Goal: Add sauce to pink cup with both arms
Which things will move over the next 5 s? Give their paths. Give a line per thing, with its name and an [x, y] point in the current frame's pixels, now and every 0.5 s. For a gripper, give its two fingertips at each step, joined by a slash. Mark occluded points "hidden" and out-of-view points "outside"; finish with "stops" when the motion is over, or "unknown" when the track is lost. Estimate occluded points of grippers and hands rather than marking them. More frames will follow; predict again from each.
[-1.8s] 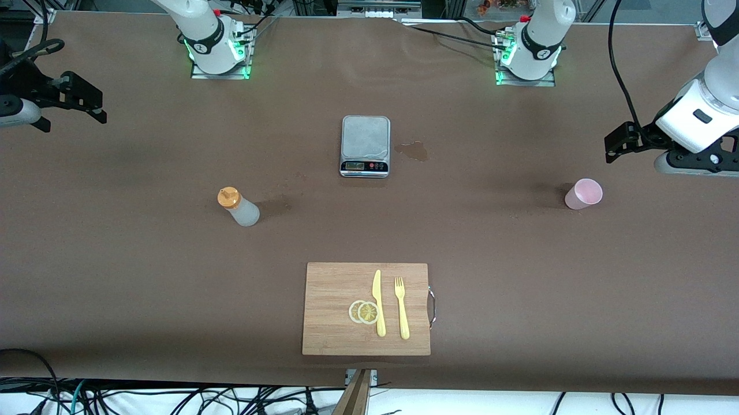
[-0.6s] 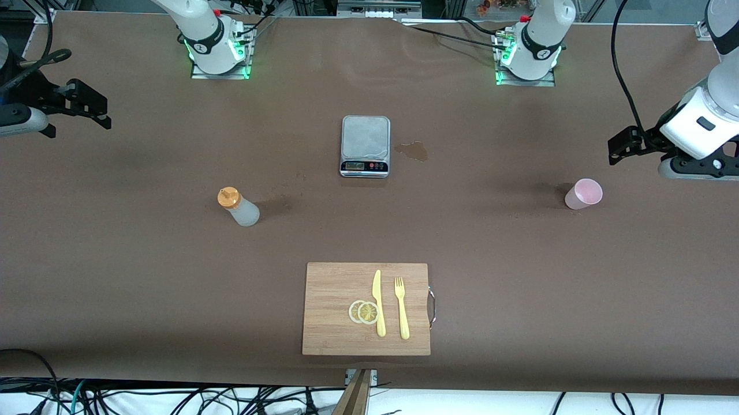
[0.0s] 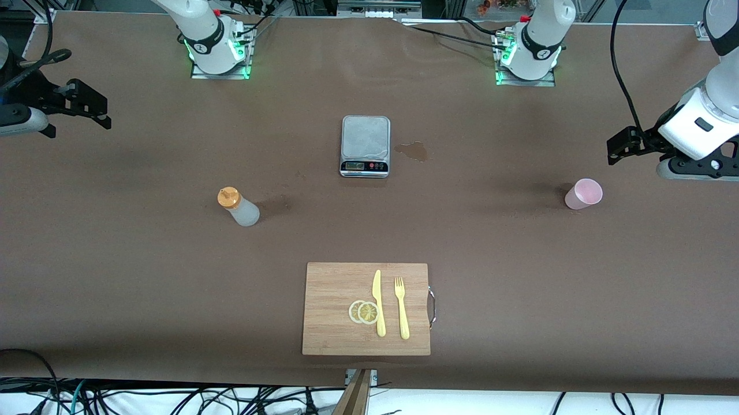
pink cup: [583, 194] [583, 194] [583, 194] [583, 194] [583, 194] [583, 194] [583, 194] [581, 194] [579, 194] [546, 181] [446, 146]
robot's left gripper: [612, 160]/[659, 162] [616, 158]/[663, 159] [613, 162]/[659, 161] [619, 168]/[663, 170] [646, 176]/[680, 181] [601, 184]/[623, 190] [590, 193]/[606, 197] [592, 195]/[599, 196] [598, 199]/[599, 199] [576, 185]/[577, 185] [462, 143]/[463, 143]

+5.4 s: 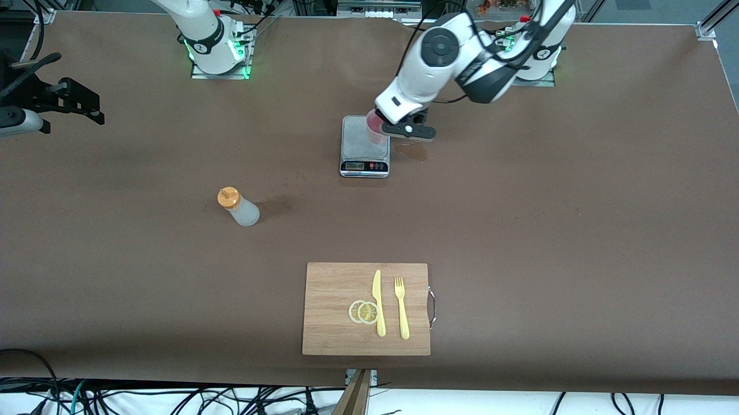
robot's left gripper: [394, 125]/[395, 125] [379, 130]/[380, 130] [374, 133]/[386, 134] [380, 117]/[413, 116] [460, 142]/[500, 136] [558, 179]/[598, 170] [601, 180]/[644, 173] [609, 168]/[654, 165] [610, 162]/[655, 159] [606, 159]/[650, 157] [604, 163]/[648, 161]
robot's right gripper: [50, 128]/[100, 120] [49, 128]/[99, 120] [51, 128]/[101, 120] [68, 130]/[117, 119] [84, 136]/[131, 123] [89, 141]/[133, 122] [89, 149]/[128, 121] [104, 175]/[128, 138] [134, 202]/[143, 163] [173, 216]/[175, 181] [205, 219]/[205, 187]

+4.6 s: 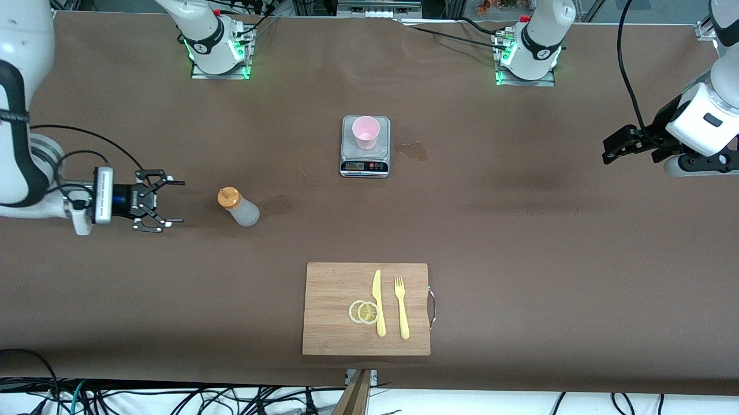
sauce bottle with orange cap: [239, 207] [239, 207] [239, 207] [239, 207] [239, 208] [233, 213] [217, 206] [229, 183] [252, 156] [275, 129] [297, 114]
robot's left gripper: [607, 159]/[652, 158] [603, 165]/[647, 163] [606, 166]/[652, 165] [617, 162]/[663, 161] [621, 158]/[667, 156] stops
robot's right gripper: [185, 219]/[186, 185] [208, 218]/[208, 187] [223, 219]/[222, 188] [241, 221]/[240, 190] [250, 219]/[249, 192] [251, 213]/[251, 203] [232, 215]/[233, 208] [233, 188]/[233, 180] [254, 158]/[255, 150] [285, 140]/[286, 133] [306, 126]/[308, 120]

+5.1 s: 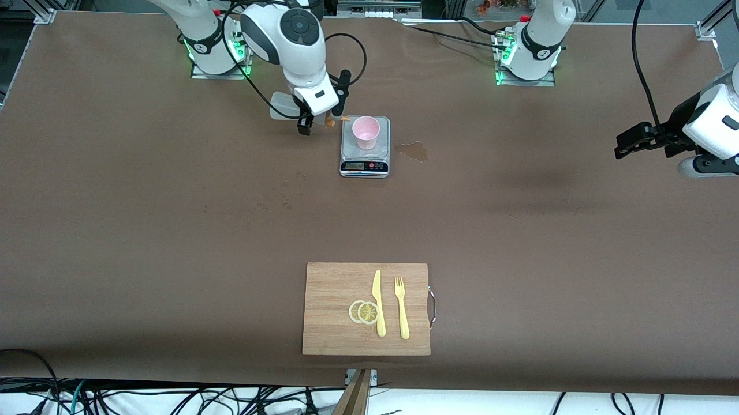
sauce bottle with orange cap: [303, 111] [313, 108] [319, 105] [321, 105] [323, 106] [318, 103] [308, 96] [252, 118] [210, 165] [178, 203] [186, 219]
robot's right gripper: [309, 125]/[311, 119] [316, 124]/[318, 118] [319, 120]/[320, 114] [320, 120]/[321, 114] [322, 122]/[323, 116] [318, 121]/[320, 115] [315, 112]/[317, 105] [272, 135]/[275, 126] [229, 177]/[231, 167] [198, 214]/[198, 204] [206, 222]/[206, 214]

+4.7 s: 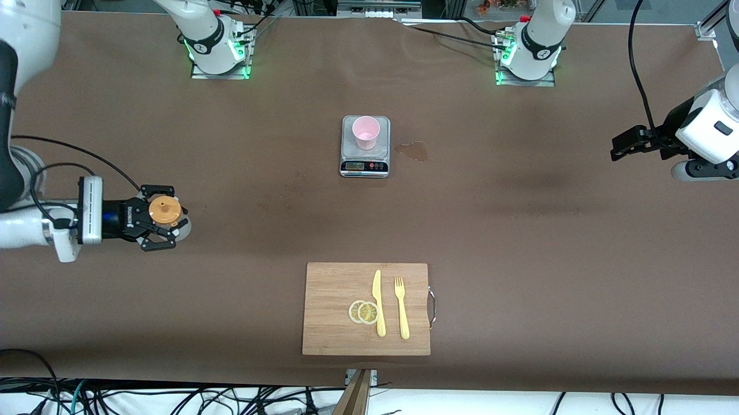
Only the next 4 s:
sauce bottle with orange cap: [171, 218] [197, 220] [209, 221] stops
robot's right gripper: [196, 220]/[196, 211] [216, 223]/[216, 215] [232, 217]/[231, 210] [225, 219]/[225, 212] [221, 229]/[220, 205] [185, 229]/[185, 198] [128, 229]/[129, 192] [76, 198]/[87, 156] [44, 166]/[81, 134]

